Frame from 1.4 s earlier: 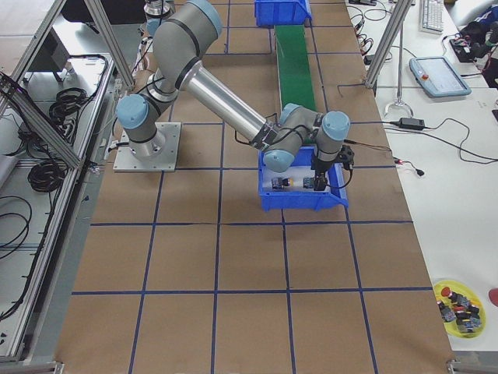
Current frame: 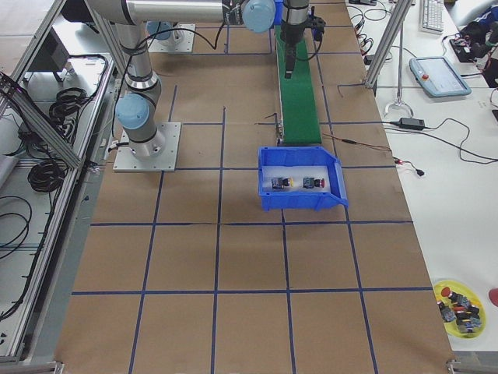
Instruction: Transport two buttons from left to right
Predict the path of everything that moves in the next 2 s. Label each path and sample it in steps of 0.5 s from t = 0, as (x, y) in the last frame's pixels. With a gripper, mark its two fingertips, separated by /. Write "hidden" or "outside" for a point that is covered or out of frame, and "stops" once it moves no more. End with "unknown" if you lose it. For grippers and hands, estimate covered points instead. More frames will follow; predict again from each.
robot's right gripper: (286, 62)/(286, 76) (271, 51)/(270, 64) (266, 51)/(266, 65) stops

